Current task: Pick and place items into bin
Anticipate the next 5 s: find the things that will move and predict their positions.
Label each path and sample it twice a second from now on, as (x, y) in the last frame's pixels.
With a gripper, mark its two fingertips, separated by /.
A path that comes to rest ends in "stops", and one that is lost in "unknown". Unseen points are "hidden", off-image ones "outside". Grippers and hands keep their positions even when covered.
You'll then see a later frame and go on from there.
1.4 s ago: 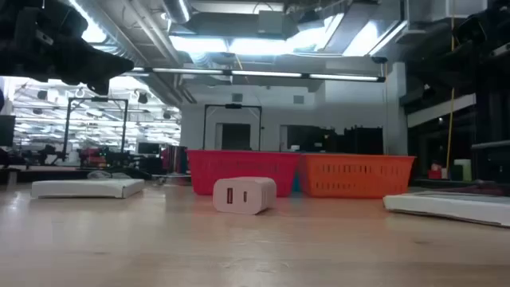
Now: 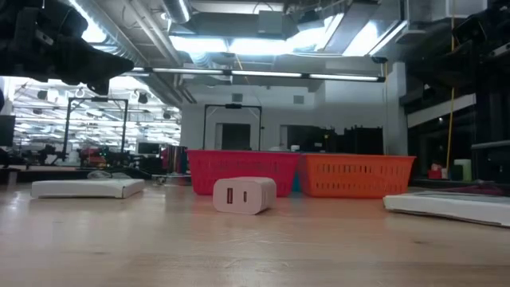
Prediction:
robot's left gripper: (132, 67)/(132, 67) (132, 67)/(132, 67) (132, 67)/(132, 67) (132, 67)/(132, 67) (133, 66)/(132, 65) (133, 63)/(132, 63) (139, 68)/(139, 68) (148, 67)/(148, 67) (162, 67)/(162, 67) (164, 73)/(164, 73) (148, 89)/(148, 89)
robot's right gripper: (410, 74)/(410, 74) (410, 74)/(410, 74) (410, 74)/(410, 74) (410, 74)/(410, 74) (410, 73)/(409, 73) (409, 73)/(409, 73) (402, 77)/(402, 77) (393, 64)/(393, 64) (379, 54)/(379, 54) (356, 52)/(356, 52) (338, 52)/(338, 52)

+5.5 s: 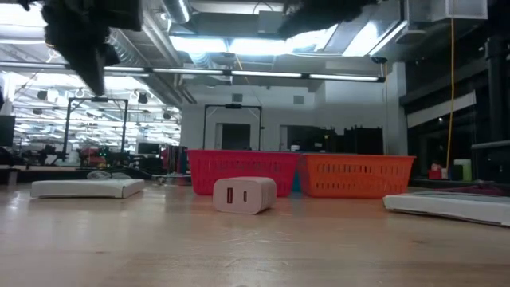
robot's left gripper: (96, 96)/(96, 96) (69, 121)/(69, 121) (72, 147)/(72, 147) (80, 160)/(80, 160) (82, 170)/(82, 170) (84, 181)/(84, 181) (84, 179)/(84, 179) (84, 172)/(84, 172) (85, 175)/(85, 175) (85, 175)/(85, 175) (82, 181)/(82, 181)
robot's right gripper: (277, 41)/(277, 41) (212, 73)/(211, 72) (160, 95)/(162, 87) (130, 120)/(138, 103) stops

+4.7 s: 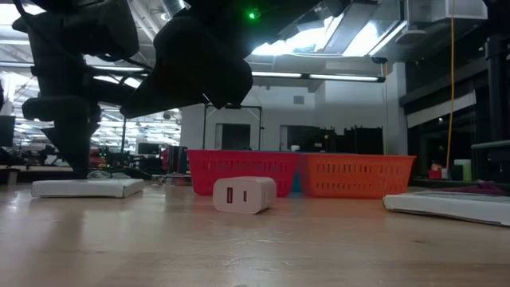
flat white box: (88, 188) (88, 185) (88, 181) (89, 179) (92, 177) (94, 175) (98, 171) (113, 152) (166, 88) (251, 83) (294, 91)
robot's left gripper: (83, 177)/(83, 177) (80, 184)/(80, 184) (79, 185)/(79, 185) (78, 186)/(78, 186) (78, 186)/(78, 186) (81, 187)/(81, 187) (81, 186)/(81, 186) (95, 151)/(95, 151) (127, 105)/(127, 105) (149, 82)/(149, 82) (155, 75)/(155, 75)
robot's right gripper: (129, 117)/(139, 103) (129, 117)/(139, 103) (128, 141)/(140, 126) (108, 164)/(122, 147) (107, 193)/(120, 169) (111, 187)/(120, 168) (114, 178)/(116, 173) (125, 143)/(125, 143) (182, 76)/(182, 76) (262, 75)/(262, 74) (307, 81)/(307, 81)

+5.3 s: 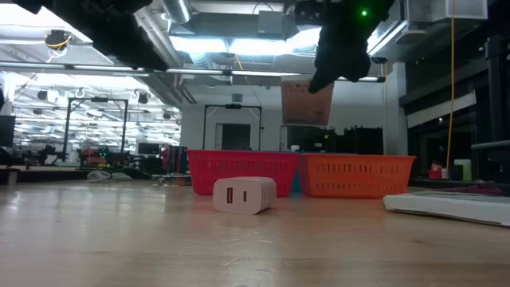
flat white box: (307, 100) (308, 119) (306, 134) (304, 142) (306, 150) (308, 154) hidden hidden hidden hidden hidden
robot's left gripper: (167, 69)/(167, 69) (178, 74)/(178, 74) (183, 78)/(183, 78) (184, 78)/(183, 78) (183, 78)/(183, 78) (183, 78)/(183, 78) (183, 78)/(183, 78) (183, 78)/(183, 78) (182, 77)/(182, 77) (179, 80)/(179, 80) (177, 86)/(177, 86)
robot's right gripper: (314, 93)/(314, 93) (315, 112)/(315, 112) (312, 125)/(312, 124) (308, 136)/(308, 136) (312, 149)/(312, 149) (314, 151)/(314, 150) (316, 152)/(315, 150) (320, 156)/(319, 152) (309, 118)/(309, 118) (309, 91)/(309, 91) (289, 65)/(289, 65)

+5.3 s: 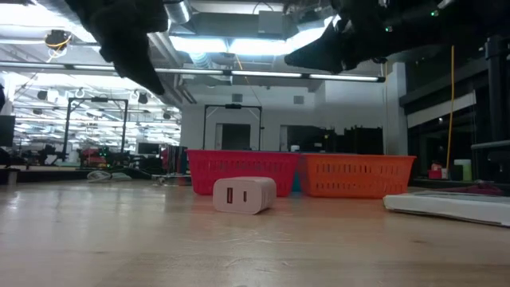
coiled white cable: (108, 176) (108, 176) (108, 176) (108, 176) (108, 176) (109, 176) (107, 171) (111, 143) (128, 107) (154, 87) (180, 67)
robot's left gripper: (161, 94)/(161, 94) (146, 102)/(146, 102) (134, 109)/(141, 110) (111, 134)/(121, 137) (105, 163)/(115, 167) (99, 177)/(109, 181) (104, 180)/(105, 180) (112, 147)/(113, 147) (136, 102)/(136, 101) (175, 59)/(175, 58) (186, 56)/(185, 55)
robot's right gripper: (286, 64)/(286, 64) (286, 67)/(286, 67) (287, 72)/(287, 72) (285, 70)/(285, 70) (285, 72)/(285, 72) (286, 75)/(286, 75) (286, 76)/(286, 76) (288, 83)/(288, 83) (288, 83)/(288, 83) (288, 71)/(288, 71) (301, 43)/(301, 43)

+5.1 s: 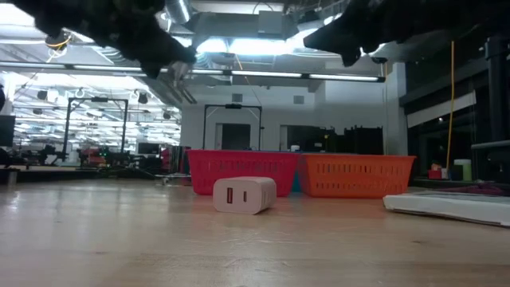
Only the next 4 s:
coiled white cable: (186, 62) (222, 89) (241, 116) (239, 136) (237, 143) hidden hidden hidden hidden
robot's left gripper: (197, 61)/(196, 59) (229, 97)/(229, 97) (238, 127)/(239, 127) (235, 150)/(235, 149) (234, 150)/(236, 149) (234, 149)/(236, 148) (238, 112)/(238, 112) (240, 61)/(240, 61) (268, 51)/(268, 51)
robot's right gripper: (305, 47)/(305, 47) (312, 55)/(312, 55) (322, 70)/(322, 70) (323, 71)/(323, 71) (324, 75)/(324, 75) (328, 86)/(328, 86) stops

